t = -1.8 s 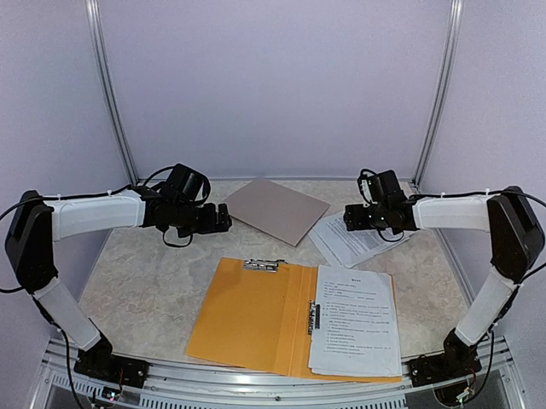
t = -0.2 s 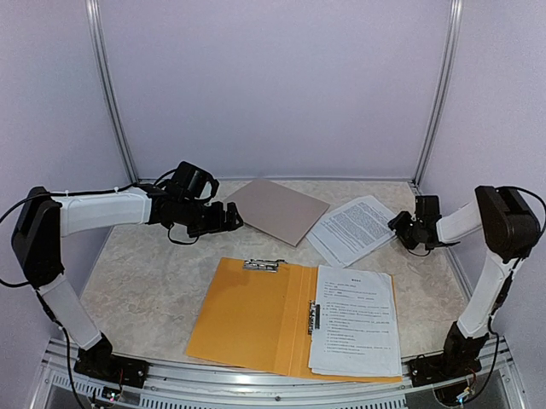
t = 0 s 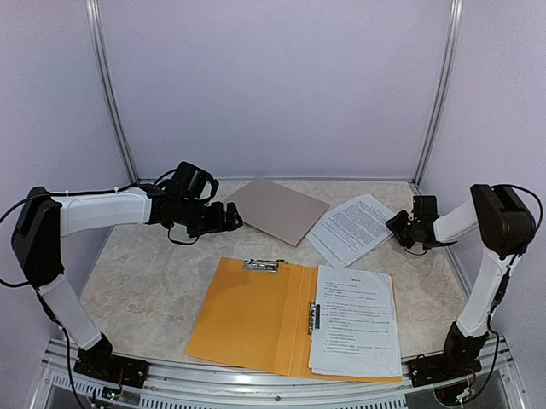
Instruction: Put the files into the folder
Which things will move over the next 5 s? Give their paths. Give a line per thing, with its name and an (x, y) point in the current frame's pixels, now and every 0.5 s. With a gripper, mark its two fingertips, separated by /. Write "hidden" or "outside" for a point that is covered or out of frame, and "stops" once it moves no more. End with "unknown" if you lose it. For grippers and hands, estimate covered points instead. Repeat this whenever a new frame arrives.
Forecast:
densely printed paper stack: (356, 230) (356, 227) (363, 200) (342, 186) (265, 196) (240, 260) (234, 248) (231, 251) (235, 273) (239, 301) (241, 321)
robot's left gripper: (212, 229)/(242, 223) (212, 228)/(241, 223) (211, 223)/(240, 218) (205, 213)/(234, 206) (165, 205)/(192, 191) (153, 221)/(180, 206) (163, 236)/(188, 220) (171, 243)/(197, 228) (170, 244)/(196, 231) (174, 246)/(201, 233) (179, 249)/(207, 238)
robot's right gripper: (387, 223)/(393, 232) (385, 227)/(385, 227) (392, 175)/(392, 175) (351, 157)/(351, 157) (287, 166)/(287, 166) (260, 229)/(260, 229) (251, 209)/(251, 209) (253, 222)/(253, 222) (256, 240)/(256, 240) (260, 263)/(260, 263) (271, 298)/(271, 298)

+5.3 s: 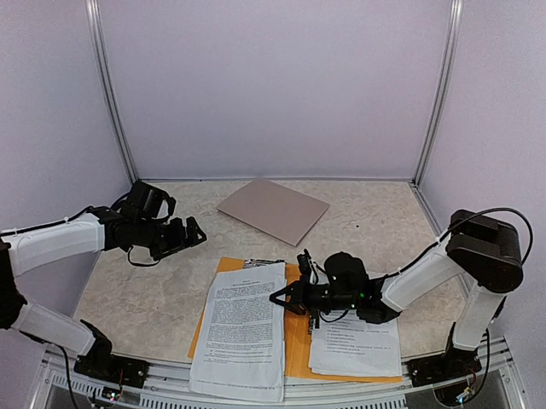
robot's right gripper: (270, 299)/(270, 299) (273, 298)/(273, 298) (279, 293)/(281, 294) (286, 292)/(287, 293) (284, 289)/(287, 291) (285, 278)/(298, 285) (249, 279)/(281, 266) (252, 348)/(267, 316) (287, 378)/(299, 344) (308, 380)/(318, 347) (310, 379)/(319, 346)

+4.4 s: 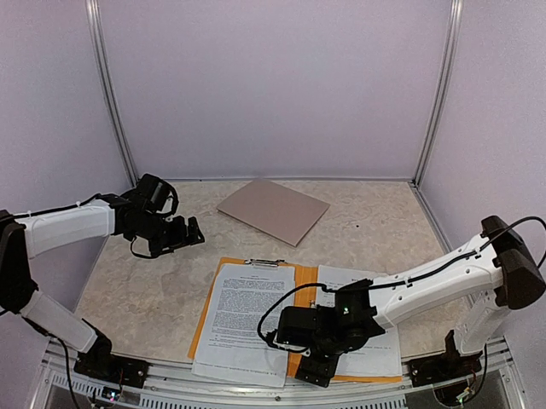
densely printed paper stack: (247, 322) (247, 322) (247, 322) (247, 321) (247, 315) (248, 308) (248, 303) (248, 302) (248, 302) (248, 300) (247, 297)
orange folder with metal clips: (298, 319) (298, 319) (298, 319) (298, 317) (298, 311) (299, 303) (299, 299) stops
sparsely printed paper stack: (355, 321) (355, 321) (355, 321) (355, 320) (354, 312) (353, 304) stops
robot's right gripper: (305, 380)/(316, 347) (311, 379)/(320, 346) (308, 382)/(316, 348) (307, 379)/(314, 346) (308, 371)/(315, 339) (309, 355)/(317, 325) (299, 359)/(307, 322) (256, 360)/(263, 321) (250, 363)/(255, 327) (248, 355)/(254, 320) (247, 349)/(255, 313)

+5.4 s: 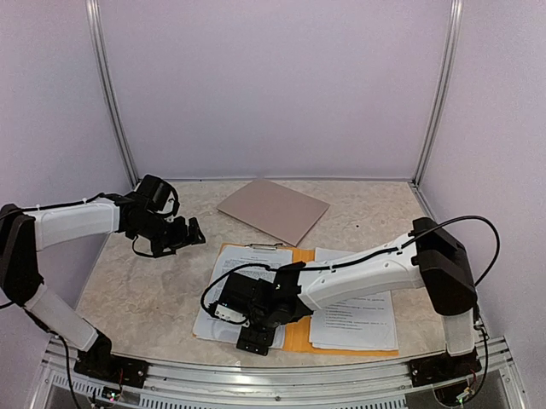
robot's left gripper: (176, 250)/(204, 240) (187, 260)/(214, 249) (199, 269)/(225, 258) (202, 280)/(231, 270) (191, 305)/(223, 297) (198, 316)/(231, 309) (196, 316)/(230, 311) (197, 296)/(231, 293) (213, 248)/(241, 237) (238, 236)/(259, 221) (248, 249)/(266, 235)
robot's right gripper: (247, 345)/(257, 311) (247, 348)/(259, 312) (256, 315)/(279, 286) (274, 285)/(302, 267) (275, 288)/(302, 271) (276, 286)/(303, 270) (278, 287)/(306, 271) (285, 259)/(308, 249) (281, 235)/(296, 231) (278, 232)/(292, 231) (276, 233)/(290, 233)

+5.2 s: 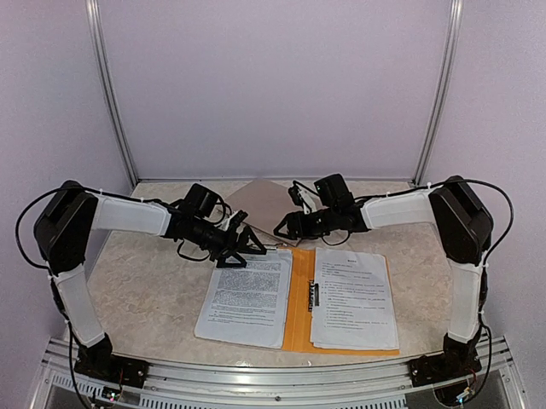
robot's left gripper: (246, 263)/(265, 251) (246, 283)/(266, 275) (246, 288)/(265, 280) (246, 288)/(265, 280) (246, 288)/(265, 280) (246, 288)/(265, 280) (246, 287)/(265, 279) (250, 269)/(271, 261) (238, 229)/(258, 224) (241, 220)/(254, 219) (250, 224)/(261, 225)
robot's right gripper: (276, 232)/(289, 233) (277, 239)/(290, 241) (277, 242)/(290, 245) (275, 244)/(287, 247) (272, 239)/(283, 244) (262, 230)/(272, 234) (262, 231)/(272, 235) (269, 232)/(279, 236) (278, 226)/(288, 230) (283, 225)/(293, 228) (286, 234)/(296, 236)

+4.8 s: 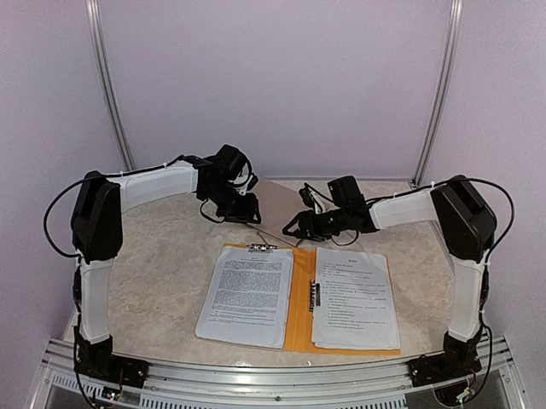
robot's left gripper: (248, 222)/(260, 222) (251, 228)/(262, 229) (253, 233)/(262, 234) (256, 232)/(262, 233) (256, 235)/(261, 235) (257, 234)/(259, 235) (256, 238)/(256, 238) stops
robot's right gripper: (285, 231)/(295, 234) (288, 235)/(298, 236) (290, 242)/(299, 242) (290, 244)/(299, 244) (290, 244)/(299, 244) (290, 244)/(299, 245) (285, 239)/(294, 239) (273, 246)/(285, 238) (268, 252)/(278, 239) (269, 257)/(276, 245) (269, 255)/(273, 247)

